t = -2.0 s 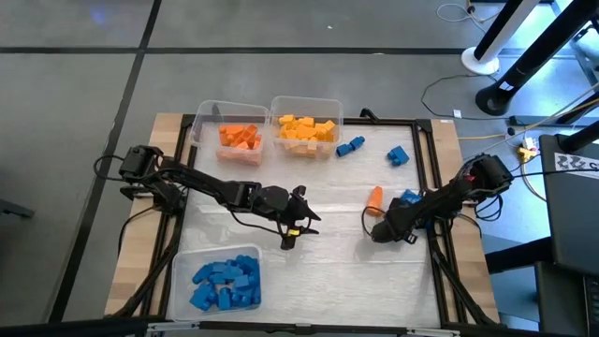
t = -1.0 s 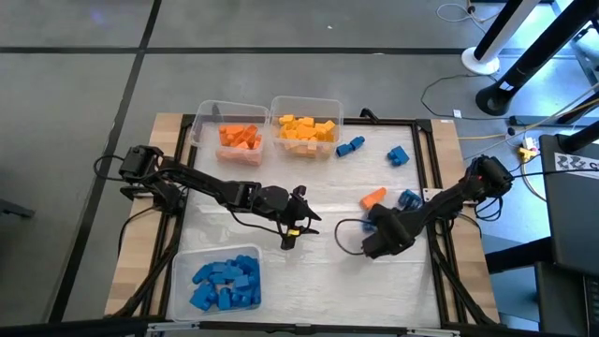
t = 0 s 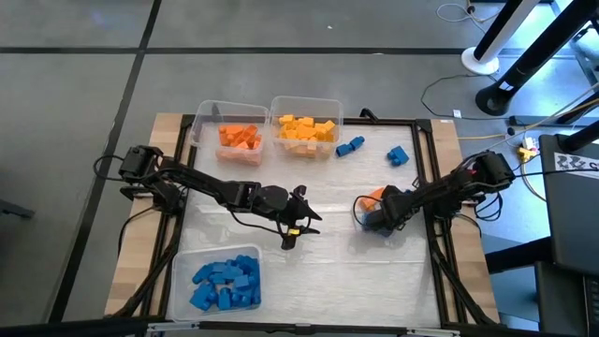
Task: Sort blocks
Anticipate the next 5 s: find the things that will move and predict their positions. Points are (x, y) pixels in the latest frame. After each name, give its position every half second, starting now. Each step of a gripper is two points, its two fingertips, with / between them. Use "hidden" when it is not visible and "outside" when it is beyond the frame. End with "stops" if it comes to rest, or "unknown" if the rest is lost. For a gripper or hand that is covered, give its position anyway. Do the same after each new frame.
wide blue block: (371, 221) (353, 223) (336, 225) (329, 226) stops
narrow blue block: (384, 228) (372, 234) (361, 239) stops
robot's left gripper: (322, 220)/(320, 231) (321, 222)/(319, 233) (315, 247)/(311, 258) (323, 238)/(320, 249) (328, 240)/(325, 251) (333, 243)/(329, 254) (327, 235)/(324, 247) (325, 222)/(324, 233) (336, 242)/(335, 252) (350, 244)/(349, 255) (347, 241)/(346, 251)
robot's right gripper: (414, 200)/(414, 200) (363, 216)/(363, 216) (334, 214)/(334, 214) (328, 206)/(328, 206) (355, 189)/(355, 189) (368, 189)/(368, 189) (385, 182)/(385, 182) stops

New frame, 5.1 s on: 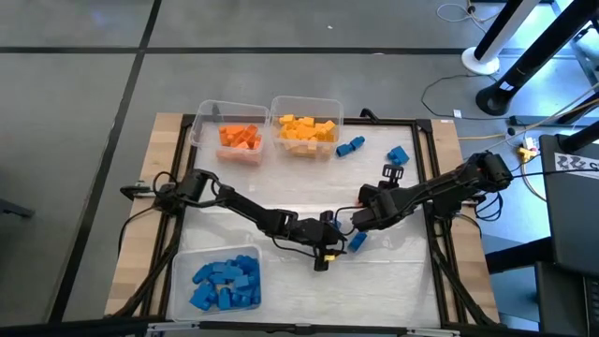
robot's right gripper: (384, 184)/(384, 184) (384, 185)/(384, 185) (384, 189)/(384, 189) (392, 206)/(392, 206) (401, 219)/(401, 219) (384, 239)/(383, 228) (373, 239)/(373, 232) (365, 238)/(365, 230) (358, 242)/(359, 235) stops

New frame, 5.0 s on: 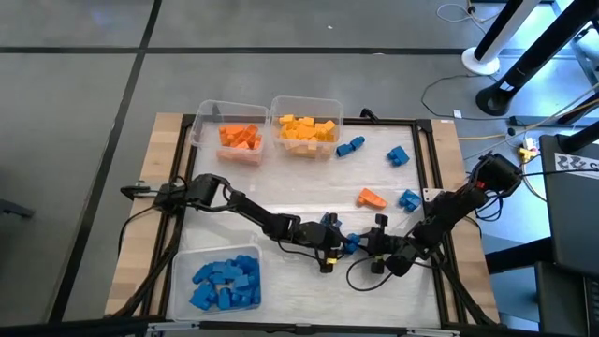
narrow blue block: (351, 243) (351, 241) (353, 238) (350, 230) (325, 229) (273, 245) (240, 267) stops
robot's left gripper: (352, 240)/(351, 247) (352, 241)/(352, 247) (354, 238)/(353, 245) (357, 231)/(356, 238) (334, 221)/(333, 229) (279, 242)/(277, 250) (235, 276)/(233, 285) (235, 261)/(236, 275) (230, 260)/(228, 275) (228, 250)/(227, 266) (229, 249)/(227, 265)
robot's right gripper: (354, 244)/(355, 237) (355, 244)/(356, 237) (363, 239)/(363, 232) (365, 233)/(365, 225) (366, 233)/(366, 225) (366, 233)/(366, 225) (365, 230)/(365, 222) (364, 228)/(364, 220) (353, 213)/(355, 206) (343, 210)/(344, 205) (337, 218)/(338, 213)

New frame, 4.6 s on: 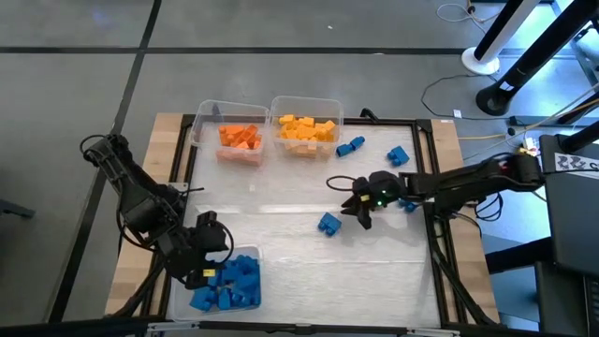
wide blue block: (329, 224) (329, 225) (329, 226) (329, 226) (327, 232) (326, 239) stops
robot's left gripper: (229, 250)/(227, 265) (229, 249)/(227, 265) (229, 249)/(227, 265) (229, 249)/(227, 265) (229, 249)/(227, 265) (229, 249)/(227, 265) (236, 240)/(235, 256) (280, 232)/(280, 249) (313, 251)/(310, 265) (321, 251)/(318, 264) (322, 248)/(319, 261)
robot's right gripper: (341, 212)/(341, 206) (336, 218)/(336, 213) (338, 223)/(338, 219) (336, 224)/(336, 219) (334, 232)/(334, 227) (332, 235)/(332, 235) (332, 236)/(332, 235) (332, 235)/(332, 235) (332, 236)/(332, 235) (333, 237)/(333, 235) (335, 242)/(334, 237)

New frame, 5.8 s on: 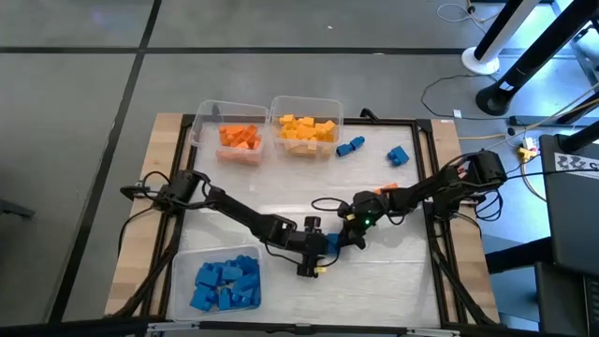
robot's right gripper: (335, 247)/(335, 243) (329, 243)/(330, 239) (327, 237)/(327, 237) (329, 239)/(329, 239) (330, 242)/(330, 241) (330, 243)/(329, 238) (327, 237)/(327, 230) (327, 221)/(328, 214) (339, 237)/(340, 229) (344, 254)/(345, 246) (339, 253)/(340, 244)

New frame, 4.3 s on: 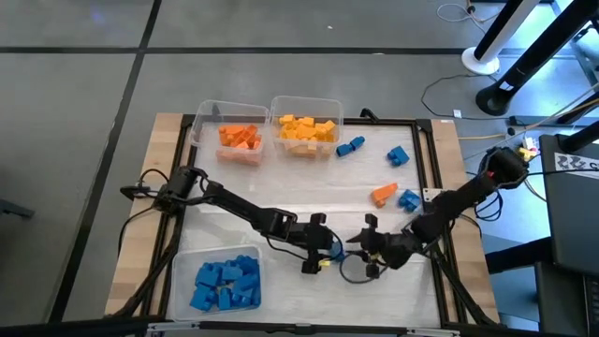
wide blue block: (336, 250) (329, 252) (323, 258) (321, 262) (320, 262) (321, 262) (320, 262) stops
robot's left gripper: (334, 243)/(332, 256) (336, 245)/(334, 259) (331, 251)/(329, 257) (327, 251)/(326, 256) (324, 252)/(323, 256) (318, 262)/(316, 266) stops
robot's right gripper: (345, 250)/(346, 241) (340, 255)/(340, 246) (339, 253)/(340, 244) (332, 263)/(332, 253) (327, 263)/(326, 254) (323, 260)/(322, 252) (325, 260)/(323, 252) (327, 259)/(326, 251) (326, 262)/(325, 255) (326, 264)/(327, 259) (326, 257)/(328, 252)

